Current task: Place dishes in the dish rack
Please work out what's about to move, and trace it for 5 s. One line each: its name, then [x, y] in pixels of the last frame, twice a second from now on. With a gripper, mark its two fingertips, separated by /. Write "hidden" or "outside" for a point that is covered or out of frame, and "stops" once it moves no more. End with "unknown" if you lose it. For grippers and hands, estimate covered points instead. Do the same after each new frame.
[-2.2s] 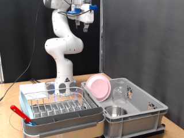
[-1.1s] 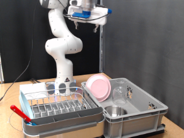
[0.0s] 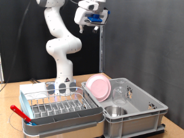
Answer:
gripper: [81, 32]/[96, 34] [83, 33]/[94, 33] [88, 34]/[93, 32] [92, 37]/[91, 32] [98, 38]/[93, 33] [105, 37]/[96, 33] [104, 40]/[97, 37] [101, 46]/[94, 43] [105, 48]/[97, 47] [102, 62]/[95, 59] [103, 72]/[95, 68]

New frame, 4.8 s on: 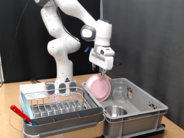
pink plate: [98, 88] [98, 88] [98, 88] [99, 88] [101, 90] [104, 89] [109, 80] [113, 68] [111, 65] [108, 64] [102, 61]
gripper: [103, 68]/[96, 65] [103, 76]/[95, 72] [103, 80]/[96, 76] [105, 80]/[98, 77] [104, 79]/[100, 77] [99, 81]/[99, 80] [100, 79]/[100, 79] [107, 64]/[107, 64] [106, 57]/[106, 57] [105, 50]/[105, 50] [106, 49]/[106, 49]

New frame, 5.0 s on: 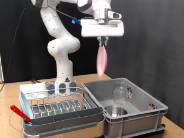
pink plate: [102, 61] [91, 62] [78, 61] [61, 62] [55, 66] [53, 71] [48, 78] [45, 85] [43, 91] [42, 96] [40, 100]
gripper: [106, 49]/[106, 49] [99, 45]/[98, 45] [93, 46]/[92, 46] [75, 44]/[75, 44] [60, 45]/[60, 45] [59, 48]/[59, 48] [56, 57]/[55, 57] [51, 65]/[51, 65] [49, 72]/[49, 72] [48, 78]/[48, 78] [46, 83]/[46, 83]

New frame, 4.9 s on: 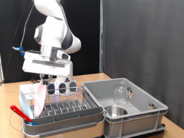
pink plate: [41, 99] [40, 102] [40, 102] [40, 104] [40, 104] [40, 104] [40, 104] [40, 104] [40, 104] [43, 102] [47, 99]
gripper: [47, 82]/[46, 82] [45, 85]/[44, 85] [45, 86]/[44, 86] [45, 87]/[44, 86] [52, 87]/[37, 86] [56, 86]/[38, 85] [60, 81]/[42, 81] [57, 86]/[39, 85] [56, 91]/[38, 91] [53, 92]/[42, 92] [48, 92]/[46, 92]

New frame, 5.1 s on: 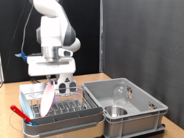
pink plate: [48, 99] [54, 92] [55, 86] [56, 86] [62, 81] [66, 77] [63, 76] [59, 76] [53, 77] [42, 84] [38, 91]
gripper: [48, 91]/[47, 91] [57, 80]/[56, 80] [60, 75]/[59, 76] [60, 69]/[59, 70] [61, 71]/[60, 71] [63, 68]/[62, 68] [64, 63]/[65, 63] [62, 61]/[62, 61] [52, 61]/[53, 62] [46, 62]/[47, 63] [38, 69]/[39, 70]

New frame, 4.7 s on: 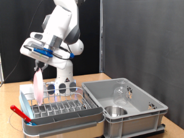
pink plate: [38, 87] [37, 93] [36, 99] [35, 104] stops
gripper: [42, 64]/[43, 64] [38, 74]/[39, 74] [36, 81]/[37, 81] [35, 84]/[36, 85] [31, 85]/[37, 87] [28, 82]/[45, 86] [36, 69]/[55, 71] [50, 74]/[68, 74] [65, 77]/[82, 77] [78, 78]/[94, 75] [97, 80]/[111, 75]

